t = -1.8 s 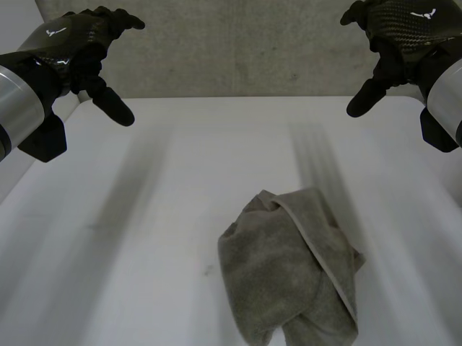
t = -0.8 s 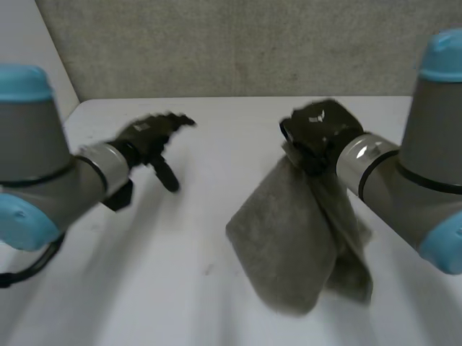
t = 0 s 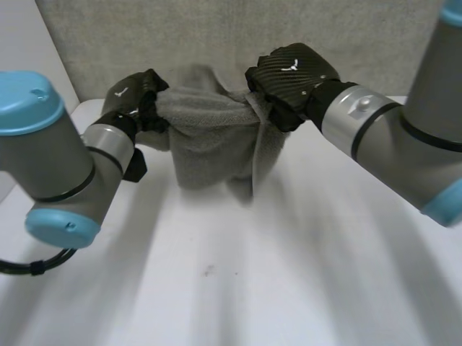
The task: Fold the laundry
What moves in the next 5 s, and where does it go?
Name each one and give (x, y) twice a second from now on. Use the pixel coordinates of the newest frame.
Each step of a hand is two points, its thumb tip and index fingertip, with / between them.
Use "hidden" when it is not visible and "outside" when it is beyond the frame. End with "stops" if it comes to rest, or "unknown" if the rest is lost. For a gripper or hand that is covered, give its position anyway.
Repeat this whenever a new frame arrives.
grey towel: (216, 133) (210, 226) (203, 246) (202, 246) (199, 245) (204, 89) (242, 157) (255, 193) (256, 196) (252, 200) (243, 206)
left robot hand: (163, 125)/(167, 92) (178, 253)/(193, 186) (201, 209)/(226, 139) (216, 215)/(242, 179) (212, 207)/(229, 191) (127, 50)/(139, 47) (149, 191)/(164, 170) (160, 238)/(182, 192) (163, 232)/(177, 199) (155, 209)/(164, 191) (131, 181)/(141, 164)
right robot hand: (273, 117)/(252, 88) (275, 212)/(237, 167) (295, 219)/(279, 155) (318, 241)/(306, 176) (284, 233)/(278, 194) (276, 65)/(269, 50) (273, 181)/(257, 164) (266, 196)/(251, 172) (263, 179)/(250, 156) (268, 190)/(249, 160) (278, 235)/(251, 192)

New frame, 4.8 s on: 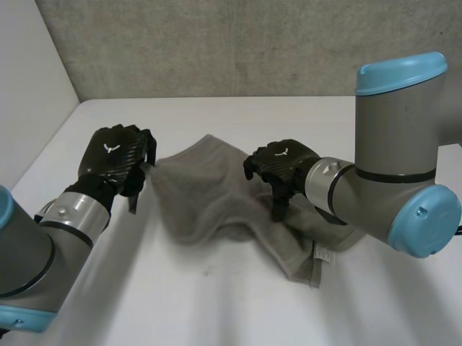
grey towel: (245, 205) (239, 208) (235, 211) (235, 211) (234, 210) (232, 203) (233, 212) (230, 209) (227, 203) (227, 207) (236, 119)
left robot hand: (139, 180)/(150, 164) (119, 181)/(127, 166) (103, 182)/(109, 168) (103, 183)/(110, 169) (103, 182)/(109, 168) (100, 178)/(106, 164) (100, 179)/(107, 166) (90, 174)/(98, 159) (78, 166)/(87, 149) (78, 182)/(90, 163) (70, 90)/(88, 83)
right robot hand: (277, 218)/(248, 177) (280, 260)/(255, 216) (283, 290)/(261, 247) (283, 279)/(263, 246) (285, 266)/(266, 237) (296, 243)/(279, 219) (295, 274)/(277, 233) (318, 262)/(298, 222) (349, 235)/(326, 203) (373, 222)/(346, 197) (382, 95)/(358, 86)

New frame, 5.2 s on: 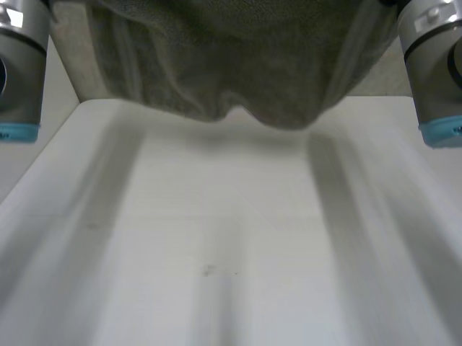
grey towel: (237, 47) (227, 181) (230, 187) (230, 182) (233, 181) (247, 201) (253, 207) (254, 201) (256, 200) (258, 199) (274, 198)
left robot hand: (52, 0)/(72, 0) (128, 217)/(140, 194) (123, 219)/(138, 193) (117, 217)/(131, 191) (104, 220)/(117, 195) (93, 235)/(114, 206) (122, 196)/(141, 172) (140, 159)/(164, 124) (131, 175)/(162, 119) (128, 194)/(158, 130) (129, 200)/(159, 135)
right robot hand: (390, 0)/(368, 0) (328, 220)/(306, 197) (340, 243)/(324, 209) (352, 235)/(340, 204) (369, 225)/(356, 199) (402, 236)/(380, 210) (402, 217)/(381, 192) (404, 170)/(388, 130) (404, 191)/(388, 141) (401, 221)/(389, 183) (379, 184)/(367, 158)

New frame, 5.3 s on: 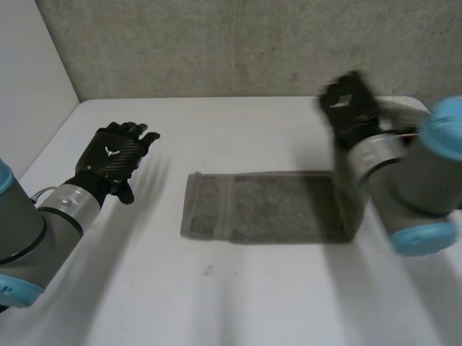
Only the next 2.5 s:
grey towel: (295, 197) (261, 202) (254, 203) stops
left robot hand: (128, 201)/(158, 136) (133, 193)/(162, 126) (201, 199)/(227, 134) (202, 206)/(227, 142) (183, 213)/(206, 148) (163, 221)/(185, 154)
right robot hand: (340, 132)/(321, 105) (258, 185)/(226, 141) (314, 236)/(291, 180) (333, 244)/(316, 194) (335, 242)/(320, 201) (337, 240)/(325, 208)

